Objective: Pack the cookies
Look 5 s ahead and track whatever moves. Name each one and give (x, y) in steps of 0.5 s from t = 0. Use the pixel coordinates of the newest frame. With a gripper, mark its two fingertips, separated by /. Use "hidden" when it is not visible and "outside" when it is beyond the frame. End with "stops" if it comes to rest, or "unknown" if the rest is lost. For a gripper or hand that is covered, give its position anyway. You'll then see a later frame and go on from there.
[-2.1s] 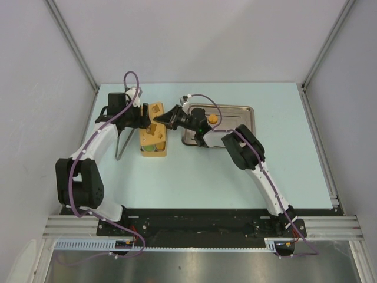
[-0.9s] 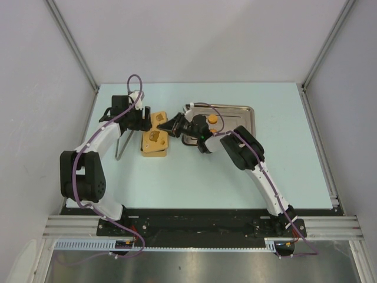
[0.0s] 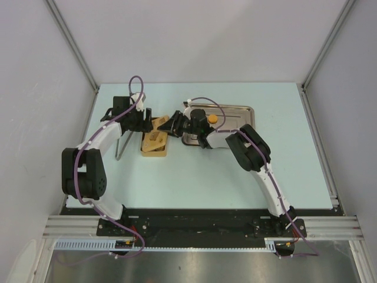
robot's right gripper: (158, 128)/(161, 131) (163, 131)/(167, 133) (166, 133)/(170, 135) (166, 135)/(169, 136) (163, 130)/(166, 131) (162, 129)/(166, 130) (165, 136)/(169, 136) (164, 137)/(169, 136) (164, 126)/(170, 125) (165, 124)/(174, 123) (163, 122)/(172, 121)

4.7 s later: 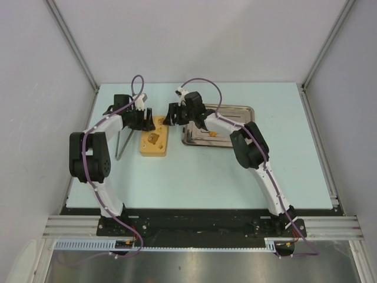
yellow bear-print tin lid: (154, 134) (154, 134) (154, 134) (154, 134) (154, 135) (154, 135) (154, 135) (154, 135) (158, 136) (161, 136) (161, 136)
robot's left gripper: (143, 127)/(155, 128) (144, 126)/(155, 127) (144, 125)/(154, 126) (145, 122)/(154, 122) (146, 122)/(151, 121) (145, 122)/(151, 121) (145, 125)/(152, 124) (144, 132)/(153, 131) (149, 134)/(157, 133) (151, 134)/(159, 133) (151, 138)/(160, 135)
robot's right gripper: (165, 123)/(174, 122) (163, 122)/(171, 121) (163, 121)/(169, 120) (163, 121)/(168, 120) (163, 121)/(168, 121) (164, 121)/(169, 121) (166, 123)/(174, 122) (172, 128)/(180, 127) (182, 119)/(191, 117) (203, 114)/(212, 112) (210, 114)/(220, 112)

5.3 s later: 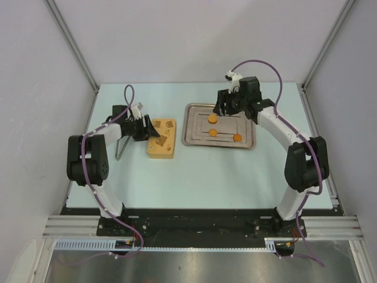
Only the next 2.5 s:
robot's left gripper: (151, 138)/(159, 136) (138, 123)/(151, 122) (124, 105)/(143, 106) (119, 96)/(139, 98) (126, 98)/(146, 102) (120, 92)/(141, 96)
robot's right gripper: (214, 110)/(225, 108) (228, 98)/(247, 94) (257, 91)/(278, 90) (266, 86)/(290, 86) (268, 85)/(293, 84) (270, 83)/(295, 82)

